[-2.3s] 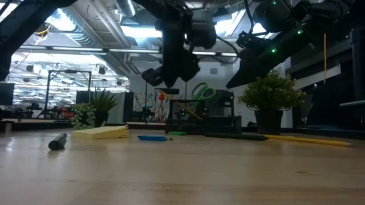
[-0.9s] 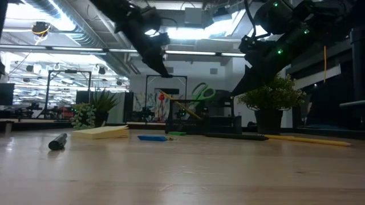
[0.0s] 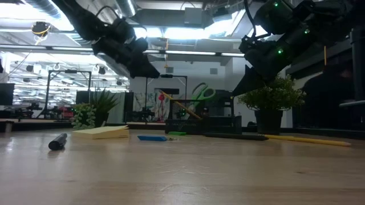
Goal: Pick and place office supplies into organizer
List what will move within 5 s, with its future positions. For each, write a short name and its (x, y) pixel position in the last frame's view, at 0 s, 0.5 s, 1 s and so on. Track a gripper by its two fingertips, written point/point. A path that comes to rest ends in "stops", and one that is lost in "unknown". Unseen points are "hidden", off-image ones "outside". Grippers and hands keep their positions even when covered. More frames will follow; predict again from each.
robot's left gripper: (158, 77)/(159, 75) (155, 89)/(156, 88) (155, 92)/(155, 92) (159, 100)/(159, 100) (168, 92)/(168, 92) (180, 81)/(180, 81) (184, 78)/(184, 78) (179, 80)/(179, 79) (164, 86)/(167, 83) (158, 90)/(160, 85) (157, 92)/(160, 87)

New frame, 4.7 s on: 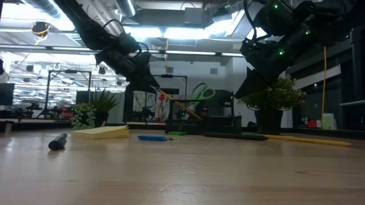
yellow pencil: (181, 105) (181, 105) (181, 105) (181, 104) (181, 99) (179, 93) (177, 98) (177, 102) (177, 106) stops
robot's left gripper: (156, 92)/(159, 88) (159, 90)/(161, 86) (159, 90)/(161, 86) (159, 89)/(160, 88) (161, 85)/(161, 84) (158, 78)/(159, 77) (163, 79)/(163, 79) (163, 80)/(164, 79) (159, 69)/(161, 67) (154, 45)/(154, 45) (149, 45)/(149, 45)
robot's right gripper: (235, 98)/(235, 98) (235, 98)/(235, 98) (235, 98)/(235, 98) (235, 97)/(235, 97) (235, 97)/(235, 97) (235, 97)/(235, 98) (233, 96)/(233, 96) (233, 96)/(233, 96) (234, 96)/(234, 96) (231, 93)/(231, 93) (228, 69)/(228, 69)

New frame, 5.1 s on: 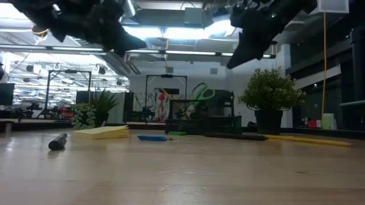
yellow sticky note pad: (101, 133) (101, 133) (101, 133) (101, 133) (101, 133) (101, 133) (101, 133) (104, 133) (107, 133) (110, 133) (113, 133)
robot's left gripper: (145, 45)/(145, 45) (135, 52)/(135, 52) (111, 65)/(111, 65) (106, 68)/(107, 63) (87, 90)/(92, 83) (83, 112)/(90, 108) (87, 125)/(94, 121) (81, 135)/(87, 129) (79, 141)/(86, 134) (85, 142)/(85, 141) (91, 136)/(91, 136)
robot's right gripper: (227, 67)/(227, 67) (228, 63)/(228, 63) (227, 69)/(227, 70) (231, 80)/(231, 80) (231, 80)/(231, 80) (230, 79)/(230, 79) stops

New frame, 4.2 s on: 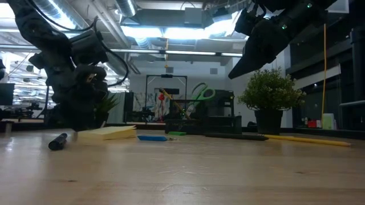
yellow sticky note pad: (108, 133) (111, 133) (114, 133) (117, 133) stops
robot's left gripper: (80, 141)/(86, 136) (88, 141)/(88, 140) (95, 130)/(95, 130) (102, 114)/(102, 114) (112, 107)/(112, 107) (116, 107)/(116, 107) (130, 94)/(130, 94) (138, 93)/(136, 92) (137, 101)/(134, 101) (132, 111)/(128, 112) (124, 118)/(117, 119)

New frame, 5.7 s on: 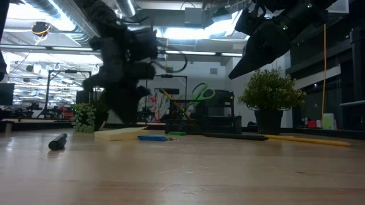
robot's left gripper: (134, 125)/(128, 125) (133, 112)/(129, 108) (127, 121)/(125, 117) (125, 132)/(124, 128) (126, 129)/(125, 126) (126, 121)/(125, 119) (125, 122)/(124, 119) (125, 125)/(124, 121) (123, 127)/(122, 124) (121, 133)/(121, 129) (123, 139)/(123, 135)

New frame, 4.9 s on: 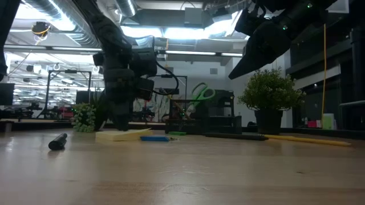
yellow sticky note pad: (124, 135) (119, 135) (132, 124) (155, 95) (153, 115) (153, 132) stops
robot's left gripper: (124, 136)/(125, 131) (123, 135)/(123, 135) (134, 111)/(134, 111) (152, 82)/(152, 82) (159, 74)/(159, 74) (158, 75)/(158, 75) (140, 93)/(140, 93) stops
robot's right gripper: (229, 78)/(229, 78) (229, 78)/(229, 78) (229, 78)/(229, 78) (224, 71)/(224, 71) (213, 43)/(212, 43) (208, 41)/(206, 40) (176, 72)/(174, 68) (159, 115)/(157, 109) (161, 135)/(159, 130) (159, 134)/(158, 129) (165, 137)/(164, 132)

